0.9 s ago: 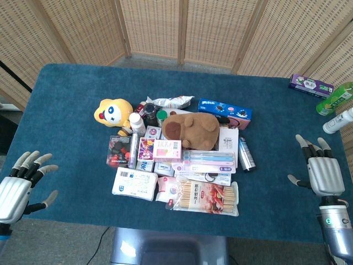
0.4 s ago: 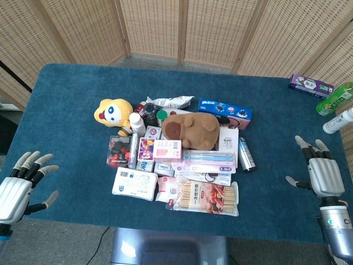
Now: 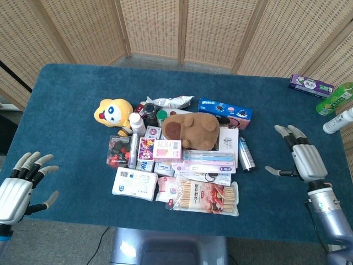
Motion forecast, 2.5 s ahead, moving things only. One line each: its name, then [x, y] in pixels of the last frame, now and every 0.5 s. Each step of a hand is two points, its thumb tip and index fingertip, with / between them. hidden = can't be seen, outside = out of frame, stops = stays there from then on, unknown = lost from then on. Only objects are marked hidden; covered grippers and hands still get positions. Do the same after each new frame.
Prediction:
brown capybara plush toy: [191, 131] [191, 131] [191, 131] [191, 131] [202, 124] [216, 109]
left robot hand: [57, 192]/[58, 168] [54, 191]/[54, 167] [51, 189]/[50, 166] [42, 189]/[40, 166] [42, 189]/[40, 166] [44, 192]/[43, 169]
right robot hand: [266, 167]/[276, 126] [230, 157]/[229, 116] [213, 149]/[210, 111] [204, 145]/[200, 109] [213, 136]/[213, 107] [226, 123]/[231, 95]

